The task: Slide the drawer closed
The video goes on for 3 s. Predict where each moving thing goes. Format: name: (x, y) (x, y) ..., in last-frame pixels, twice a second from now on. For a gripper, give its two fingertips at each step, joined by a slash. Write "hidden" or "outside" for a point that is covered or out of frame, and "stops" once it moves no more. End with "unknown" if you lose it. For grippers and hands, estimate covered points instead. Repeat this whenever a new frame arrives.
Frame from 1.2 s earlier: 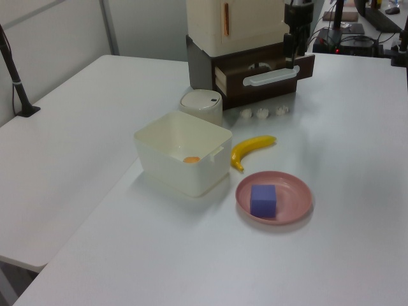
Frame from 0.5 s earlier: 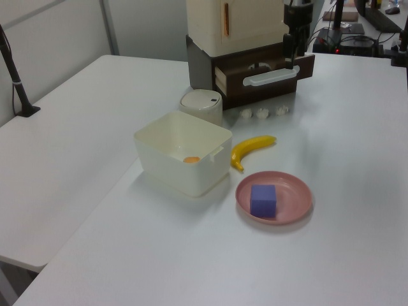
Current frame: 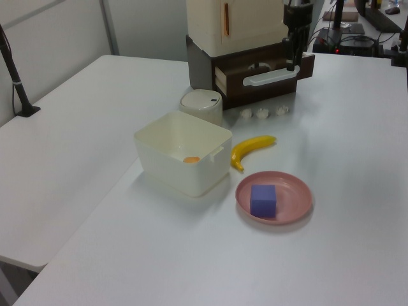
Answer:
dark wooden drawer with white handle: (265, 72) (265, 72) (264, 71) (261, 67) (256, 61) stops
gripper: (298, 63)/(290, 70) (295, 74)/(294, 75) (278, 93)/(278, 93) (266, 81)/(266, 81) (262, 74)/(262, 74) (274, 71)/(273, 71) (291, 57)/(285, 65)

